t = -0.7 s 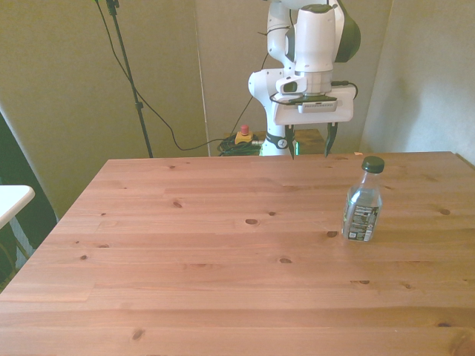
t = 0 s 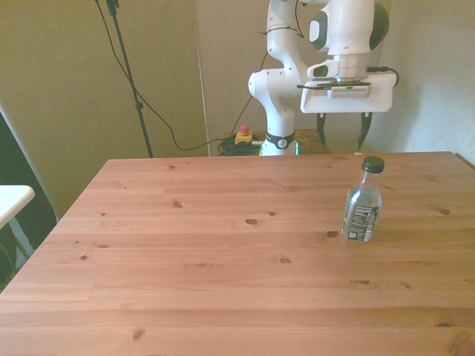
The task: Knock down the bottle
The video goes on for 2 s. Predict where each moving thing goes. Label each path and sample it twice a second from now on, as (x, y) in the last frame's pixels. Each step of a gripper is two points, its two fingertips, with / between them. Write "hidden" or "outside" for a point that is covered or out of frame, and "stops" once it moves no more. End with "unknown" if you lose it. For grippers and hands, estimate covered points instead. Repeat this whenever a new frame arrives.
clear plastic bottle with green cap: (364, 202) (364, 202) (364, 202) (366, 227) (369, 253)
robot gripper: (325, 153)/(358, 152) (352, 155)/(373, 155) (367, 160)/(374, 161) (369, 184)/(374, 184) (371, 207)/(375, 207)

